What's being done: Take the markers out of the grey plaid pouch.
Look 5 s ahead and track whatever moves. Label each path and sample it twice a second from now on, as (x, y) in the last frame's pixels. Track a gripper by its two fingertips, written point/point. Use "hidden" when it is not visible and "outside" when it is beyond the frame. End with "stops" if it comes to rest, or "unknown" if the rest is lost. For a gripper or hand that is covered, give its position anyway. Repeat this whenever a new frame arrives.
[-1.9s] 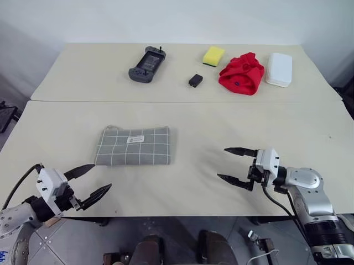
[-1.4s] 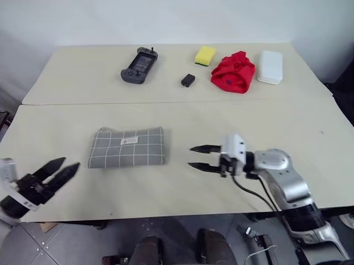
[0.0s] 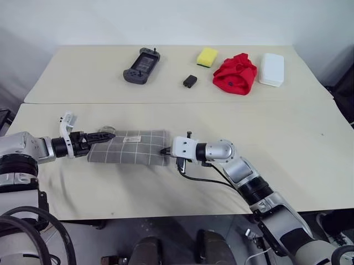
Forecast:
grey plaid pouch: (130, 147) (138, 137) (147, 126) (182, 131) (204, 136) (198, 137) (197, 138) (195, 140) (195, 140) (197, 137) (194, 133)
left gripper: (116, 135)/(111, 139) (123, 131)/(119, 134) (130, 128)/(127, 130) (164, 138)/(161, 137) (185, 147)/(182, 142) (185, 146)/(183, 144) (186, 147)/(183, 145) (185, 148)/(182, 145) (184, 148)/(182, 145) (185, 148)/(181, 143) (180, 143)/(177, 142)
right gripper: (160, 151)/(160, 152) (181, 142)/(179, 152) (202, 134)/(199, 151) (221, 125)/(221, 134) (208, 132)/(211, 134) (195, 141)/(197, 144) (197, 141)/(198, 144) (187, 145)/(189, 149) (178, 142)/(179, 146) (178, 130)/(180, 133) (209, 93)/(211, 96)

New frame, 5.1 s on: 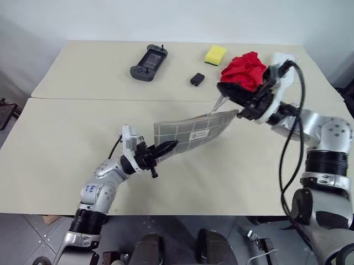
grey plaid pouch: (193, 132) (183, 137) (173, 130) (198, 147) (205, 157) (207, 155) (208, 159) (204, 160) (195, 156) (189, 147) (183, 146)
left gripper: (179, 142)/(176, 142) (162, 141)/(159, 143) (155, 134)/(152, 137) (181, 157)/(177, 157) (184, 161)/(180, 161) (185, 155)/(181, 156) (188, 164)/(185, 162) (186, 158)/(183, 156) (183, 155)/(180, 153) (176, 163)/(172, 159) (170, 163)/(167, 160)
right gripper: (217, 84)/(218, 87) (240, 91)/(241, 93) (247, 127)/(248, 129) (247, 116)/(248, 118) (224, 134)/(224, 136) (212, 146)/(213, 149) (204, 150)/(205, 153) (199, 151)/(200, 169) (186, 151)/(189, 168) (181, 146)/(183, 156) (170, 145)/(173, 156)

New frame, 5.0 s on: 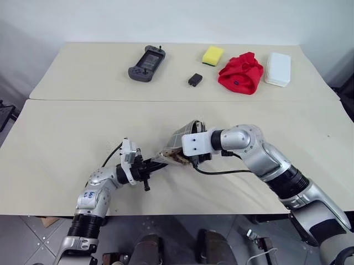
grey plaid pouch: (183, 146) (183, 144) (182, 142) (186, 145) (205, 151) (204, 158) (201, 157) (197, 155) (195, 156) (192, 158) (188, 157)
black marker with red cap: hidden hidden hidden (217, 117) (266, 74) (266, 141) (258, 150) (258, 150) (258, 150) hidden hidden
left gripper: (170, 163)/(167, 160) (168, 160)/(166, 157) (168, 153)/(165, 151) (173, 152)/(169, 152) (182, 154)/(179, 155) (184, 165)/(180, 164) (181, 163)/(177, 163) (179, 160)/(176, 160) stops
right gripper: (170, 145)/(173, 156) (172, 145)/(174, 151) (183, 138)/(184, 144) (211, 119)/(212, 127) (254, 91)/(255, 96) (266, 141)/(266, 146) (259, 132)/(253, 141) (214, 140)/(216, 144) (192, 151)/(194, 157) (179, 152)/(182, 163) (171, 153)/(174, 163)

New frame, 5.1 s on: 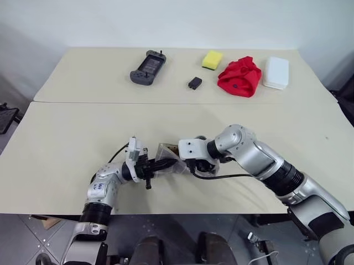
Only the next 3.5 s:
grey plaid pouch: (187, 157) (186, 157) (186, 157) (188, 157) (179, 157) (160, 158) (104, 142) (85, 159)
green highlighter marker: hidden hidden hidden (207, 139) (229, 146) (247, 166) (244, 166) (241, 165)
left gripper: (178, 160)/(174, 160) (176, 161)/(173, 161) (175, 162)/(171, 162) (174, 163)/(170, 163) (163, 162)/(159, 163) (143, 162)/(140, 163) (92, 145)/(90, 150) (64, 173)/(63, 178)
right gripper: (170, 153)/(172, 163) (178, 147)/(180, 158) (188, 138)/(190, 151) (203, 126)/(202, 140) (223, 131)/(218, 142) (237, 155)/(231, 163) (238, 127)/(231, 152) (229, 143)/(224, 169)

